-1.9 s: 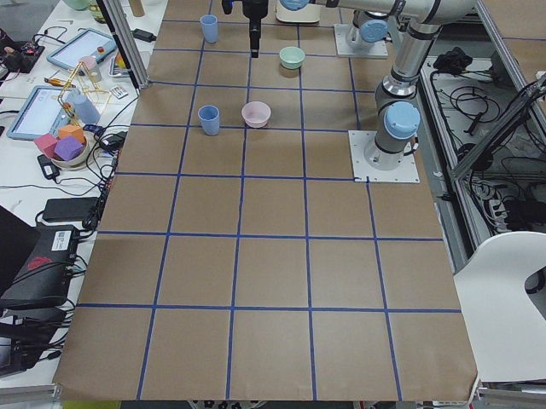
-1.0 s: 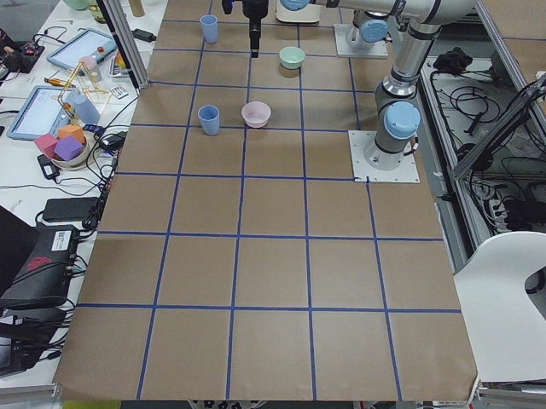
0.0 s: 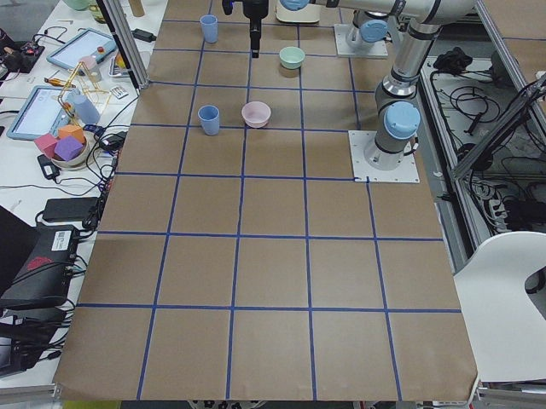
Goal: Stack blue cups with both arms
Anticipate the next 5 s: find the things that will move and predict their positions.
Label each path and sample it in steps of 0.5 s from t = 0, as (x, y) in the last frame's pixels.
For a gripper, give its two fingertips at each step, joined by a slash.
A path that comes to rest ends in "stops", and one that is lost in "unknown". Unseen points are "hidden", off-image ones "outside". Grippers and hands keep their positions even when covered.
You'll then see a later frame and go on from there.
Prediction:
blue cup: (209, 120) (209, 120) (209, 120) (209, 120) (209, 120) (209, 120) (212, 108) (222, 92) (242, 75) (245, 76) (248, 77)
robot's left gripper: (255, 59)/(256, 42) (255, 60)/(256, 44) (244, 71)/(244, 55) (205, 91)/(206, 74) (199, 109)/(202, 94) (209, 114)/(210, 104) (211, 109)/(211, 108) (221, 82)/(221, 81) (245, 66)/(245, 66) stops
robot's right gripper: outside outside outside outside outside outside outside (206, 12)/(208, 3) (209, 19)/(211, 10) (210, 24)/(212, 16) (212, 25)/(213, 21)

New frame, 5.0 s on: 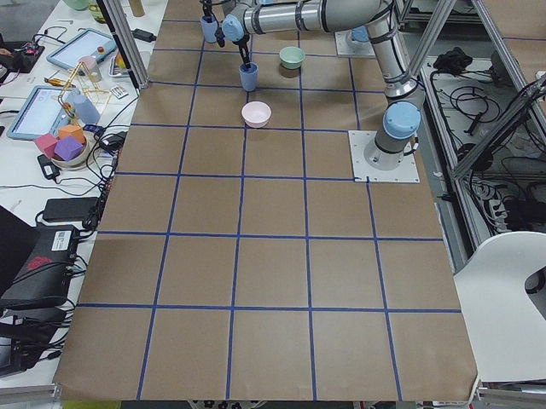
blue cup: (209, 28) (210, 28) (212, 23) (216, 20) (223, 24) (229, 29) (237, 33) (245, 38) (249, 42) (242, 48) (242, 52)
robot's left gripper: (249, 68)/(249, 67) (244, 52)/(243, 40) (243, 38)/(241, 21) (249, 51)/(249, 34) (260, 60)/(258, 42) (259, 63)/(258, 46) (251, 62)/(250, 45) stops
robot's right gripper: (212, 25)/(213, 21) (214, 23)/(214, 22) (214, 21)/(214, 20) (218, 12)/(218, 11) (225, 11)/(225, 11) (232, 23)/(232, 23) (240, 34)/(240, 34) (247, 39)/(247, 38) (253, 36)/(253, 35) (246, 42)/(246, 42) (246, 46)/(246, 45)

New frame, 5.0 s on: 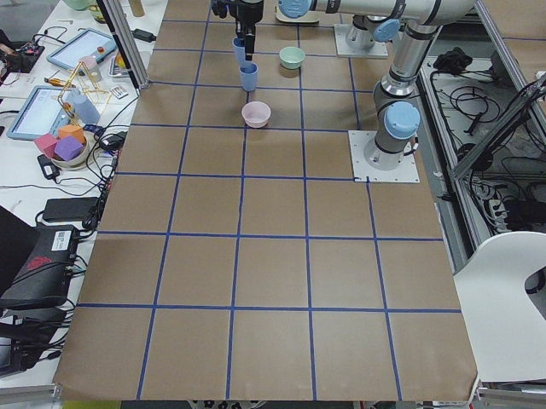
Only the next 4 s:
blue cup: (242, 52) (244, 55) (247, 58) (247, 61) (248, 64) stops
robot's right gripper: (246, 46)/(246, 45) (247, 48)/(247, 47) (250, 50)/(250, 50) (248, 52)/(248, 48) (242, 43)/(245, 31) (241, 9)/outside outside outside outside

